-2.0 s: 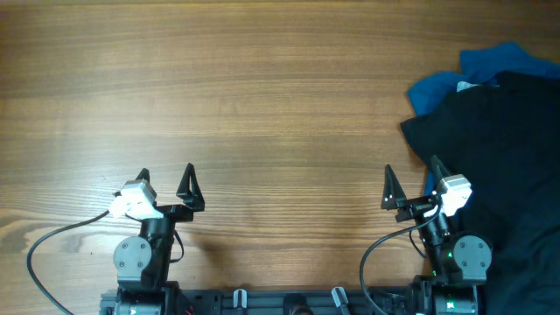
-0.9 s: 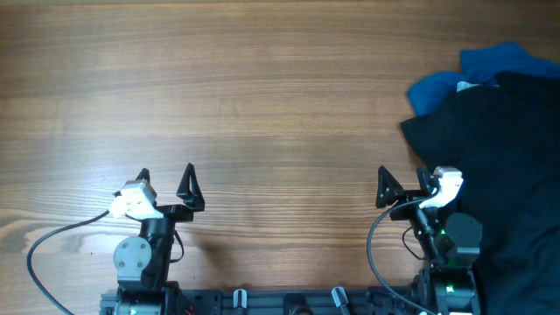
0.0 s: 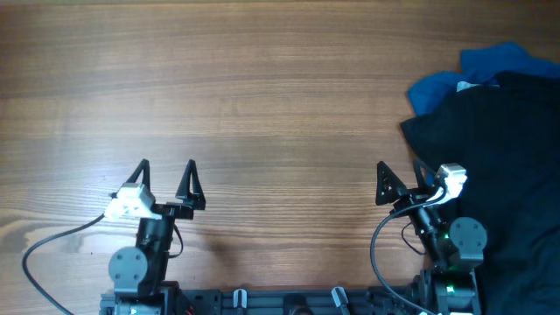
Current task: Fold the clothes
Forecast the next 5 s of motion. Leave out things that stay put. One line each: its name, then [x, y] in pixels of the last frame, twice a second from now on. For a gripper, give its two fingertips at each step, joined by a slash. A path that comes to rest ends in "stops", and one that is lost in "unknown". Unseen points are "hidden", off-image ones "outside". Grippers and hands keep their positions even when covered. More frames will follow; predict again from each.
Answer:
black t-shirt: [499, 182] [499, 182] [499, 182] [499, 182] [499, 182] [499, 182] [499, 182] [496, 177] [421, 173] [374, 177] [374, 177]
robot's left gripper: [146, 160]/[189, 160] [129, 154]/[178, 149] [146, 135]/[192, 126] [144, 146]/[188, 131] [144, 144]/[188, 129] [147, 127]/[191, 110] [147, 126]/[191, 110] [147, 128]/[191, 112] [91, 109]/[134, 81] [124, 93]/[168, 77] [248, 117]/[273, 122]
robot's right gripper: [380, 164]/[414, 160] [390, 132]/[429, 137] [389, 114]/[428, 129] [408, 136]/[412, 138] [412, 132]/[412, 132] [410, 91]/[452, 108] [394, 127]/[423, 138] [424, 120]/[425, 120] [296, 79]/[297, 79] [313, 67]/[350, 67] [359, 73]/[400, 83]

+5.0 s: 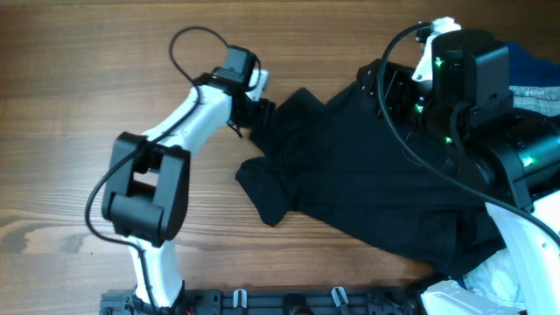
black t-shirt: [374, 177] [370, 176] [233, 156] [233, 156] [232, 155] [230, 150] [229, 148] [232, 143] [241, 128] [241, 128] [237, 131]
robot's left gripper: [248, 117]/[273, 122] [234, 127]/[234, 128] [72, 120]/[75, 118] [162, 69]/[182, 67] [205, 91]/[205, 91] [122, 80]/[123, 80] [115, 57]/[123, 52] [148, 75]/[157, 70] [130, 93]/[150, 85] [122, 154]/[138, 144] [168, 197]/[168, 197]
robot's right gripper: [359, 73]/[400, 83] [363, 72]/[406, 83] [359, 74]/[404, 85] [347, 102]/[380, 112] [345, 106]/[380, 115] [336, 88]/[375, 99] [318, 95]/[345, 102] [328, 50]/[329, 50] [379, 45]/[398, 62] [348, 97]/[381, 110] [351, 100]/[388, 111]

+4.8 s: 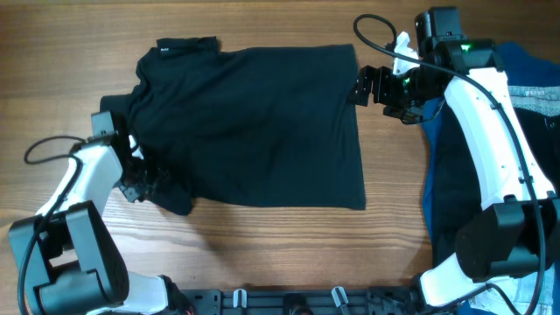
black t-shirt: [241, 128] [231, 135] [227, 138] [227, 138] [234, 141] [239, 143] [239, 143] [239, 143] [239, 143] [233, 143] [223, 144]
robot's left gripper: [156, 188]/[170, 177] [128, 215]/[128, 214] [113, 214]/[123, 196] [114, 207]/[125, 190] [112, 206]/[124, 187] [85, 165]/[96, 150] [113, 153]/[113, 153] [78, 136]/[86, 125] [102, 166]/[112, 152] [73, 127]/[77, 122] [48, 148]/[63, 124]
robot's right gripper: [348, 99]/[383, 111] [352, 100]/[390, 111] [353, 169]/[374, 179] [322, 219]/[339, 224] [365, 209]/[371, 212] [335, 165]/[357, 174] [330, 155]/[352, 164] [334, 152]/[357, 162] [335, 154]/[359, 165] [335, 154]/[360, 165] [343, 206]/[364, 217]

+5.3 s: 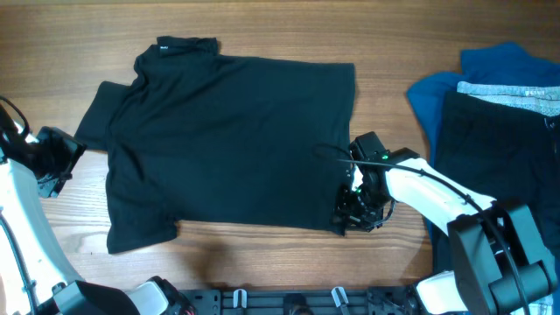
black t-shirt: [223, 144] [222, 140] [221, 139] [223, 134] [227, 123] [227, 118] stops
robot's left gripper: [65, 173]/[81, 148] [110, 229]/[126, 202] [113, 243]/[117, 235] [97, 221]/[97, 221] [96, 168]/[96, 167] [118, 134]/[118, 134] [118, 116]/[118, 116] [117, 138]/[134, 121] [162, 152]/[177, 143] [166, 141]/[166, 141] [162, 114]/[165, 112]
robot's right gripper: [330, 221]/[346, 227] [339, 203]/[340, 204] [340, 203]/[341, 203] [350, 206]/[351, 206] [343, 175]/[344, 175] [347, 147]/[348, 148] [346, 144]/[347, 145] [345, 146]/[361, 156] stops

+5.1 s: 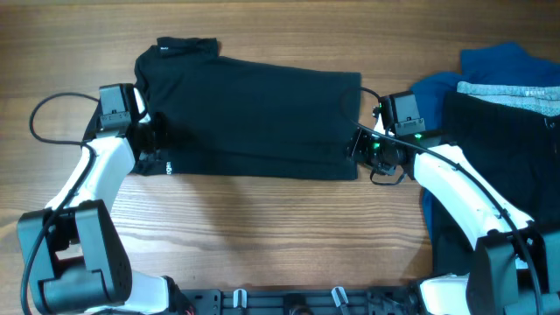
robot's left gripper: [165, 132]/[170, 130] [162, 154]/[174, 147] [165, 130]/[165, 130] [155, 131]/[174, 120] [158, 148]/[178, 135] [157, 149]/[178, 136] [161, 148]/[175, 140] [161, 148]/[175, 139] [160, 149]/[176, 139] [159, 149]/[177, 138] [127, 160]/[151, 143]
robot's right gripper: [344, 150]/[359, 158] [345, 152]/[361, 159] [345, 151]/[361, 159] [347, 149]/[364, 157] [342, 159]/[342, 159] [348, 133]/[355, 138] [340, 148]/[349, 152] [339, 139]/[339, 139] [338, 151]/[338, 152] [339, 127]/[339, 127] [353, 159]/[365, 166]

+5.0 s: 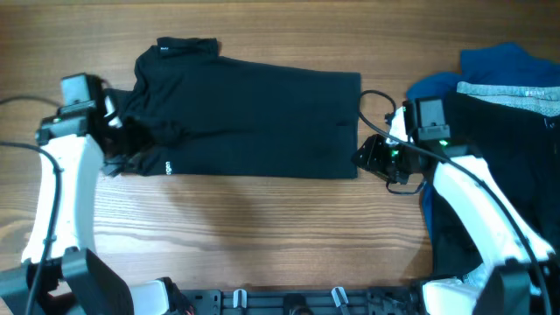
black t-shirt: [227, 116] [227, 116] [227, 116] [230, 141] [236, 152] stops
robot's left gripper: [127, 160]/[151, 143] [109, 186]/[128, 163] [125, 177]/[144, 156] [124, 189]/[124, 189] [120, 217]/[131, 199] [166, 173]/[166, 173] [133, 173]/[135, 172] [169, 169]/[169, 169] [163, 142]/[166, 140] [162, 151]/[162, 151] [148, 97]/[160, 93]
robot's right gripper: [353, 159]/[365, 166] [344, 173]/[345, 174] [345, 175]/[345, 175] [361, 193]/[362, 193] [357, 179]/[377, 189] [354, 162]/[378, 173] [354, 160]/[380, 172] [354, 162]/[380, 174] [354, 162]/[381, 174] [353, 161]/[381, 173] [353, 125]/[381, 136]

